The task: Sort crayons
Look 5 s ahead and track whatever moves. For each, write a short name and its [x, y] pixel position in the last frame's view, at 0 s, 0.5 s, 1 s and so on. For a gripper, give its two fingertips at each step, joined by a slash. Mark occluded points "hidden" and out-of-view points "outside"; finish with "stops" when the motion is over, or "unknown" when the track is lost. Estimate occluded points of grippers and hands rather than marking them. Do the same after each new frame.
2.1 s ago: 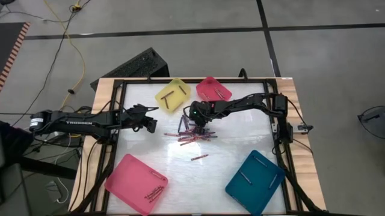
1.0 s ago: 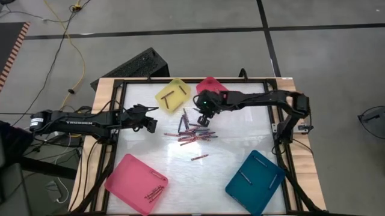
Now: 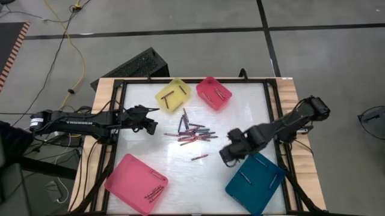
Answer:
robot's right gripper: [234, 153]/[234, 153] [257, 167]/[257, 167] [262, 167]/[263, 167] [256, 175]/[256, 175] [255, 176]/[258, 175] [258, 171]/[261, 170] [232, 145]/[234, 143] [206, 149]/[206, 147] [201, 156]/[201, 153] stops

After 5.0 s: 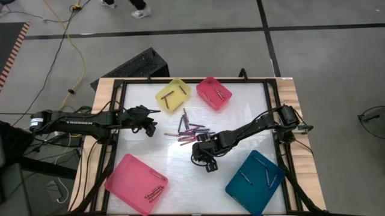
pink crayon: hidden hidden hidden hidden [182, 150] [162, 144] [156, 152] [151, 163] [143, 175] [147, 179] [153, 182]
robot's right gripper: [200, 158]/[199, 156] [202, 160]/[201, 157] [204, 157]/[204, 155] [203, 156]/[203, 156] [187, 149]/[187, 149] [163, 144]/[163, 144] [157, 153]/[157, 153] [151, 163]/[151, 163] [141, 177]/[141, 177] [150, 181]/[150, 181] [153, 182]/[153, 181]

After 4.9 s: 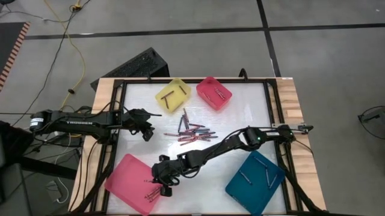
robot's right gripper: [153, 182]/[153, 181] [154, 182]/[154, 180] [152, 165]/[153, 163] [164, 139]/[164, 137] [167, 133]/[168, 129] [172, 136]/[172, 130] [176, 136]/[175, 131] [176, 135]/[176, 133] [176, 134]/[176, 132] [175, 130]/[176, 128] [171, 131]/[171, 128]

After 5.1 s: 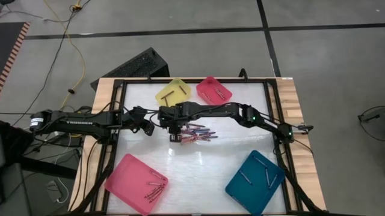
robot's right gripper: [171, 131]/[171, 127] [175, 134]/[176, 129] [176, 135]/[177, 131] [178, 134]/[178, 134] [175, 131]/[175, 131] [179, 126]/[179, 126] [191, 104]/[191, 104] [207, 84]/[207, 84] [211, 91]/[211, 91] [211, 94]/[211, 94] [212, 95]/[213, 94]

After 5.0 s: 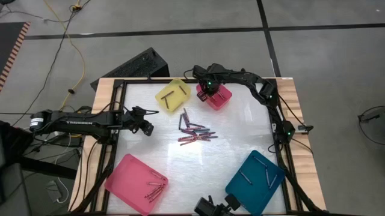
robot's right gripper: [212, 95]/[213, 94] [204, 87]/[205, 85] [196, 109]/[196, 107] [204, 127]/[205, 125] [212, 138]/[212, 135] [212, 140]/[212, 138] [214, 144]/[214, 141] [213, 141]/[213, 139] [212, 138]/[212, 135] [210, 137]/[210, 135] [214, 138]/[214, 136]

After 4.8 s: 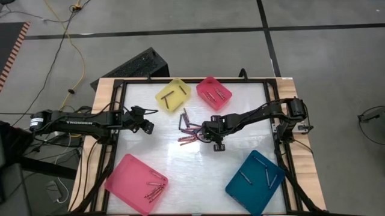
robot's right gripper: [212, 137]/[212, 135] [214, 138]/[214, 136] [215, 137]/[215, 137] [215, 137]/[215, 137] [227, 161]/[227, 161] [256, 184]/[256, 184] [257, 178]/[257, 178] [257, 180]/[259, 178] [256, 181]/[258, 179] [228, 156]/[230, 154] [215, 137]/[216, 134]

